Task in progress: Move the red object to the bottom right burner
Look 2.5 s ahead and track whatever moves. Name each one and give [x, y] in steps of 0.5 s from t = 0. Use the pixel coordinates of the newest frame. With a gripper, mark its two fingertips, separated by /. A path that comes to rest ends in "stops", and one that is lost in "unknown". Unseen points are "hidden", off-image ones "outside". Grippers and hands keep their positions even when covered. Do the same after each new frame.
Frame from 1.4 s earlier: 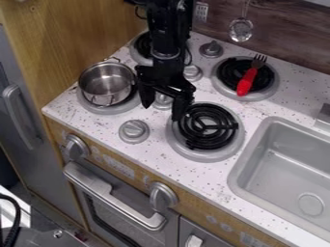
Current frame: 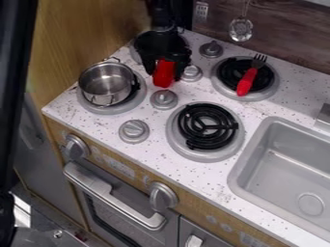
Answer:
red block: [164, 73] [165, 75] [172, 77] [195, 102] [206, 120] [208, 120]
black robot gripper: [150, 74]/[177, 81] [151, 79]/[176, 86] [158, 83]/[181, 90] [180, 105]/[205, 115] [189, 122]/[214, 134] [192, 120]/[222, 132]

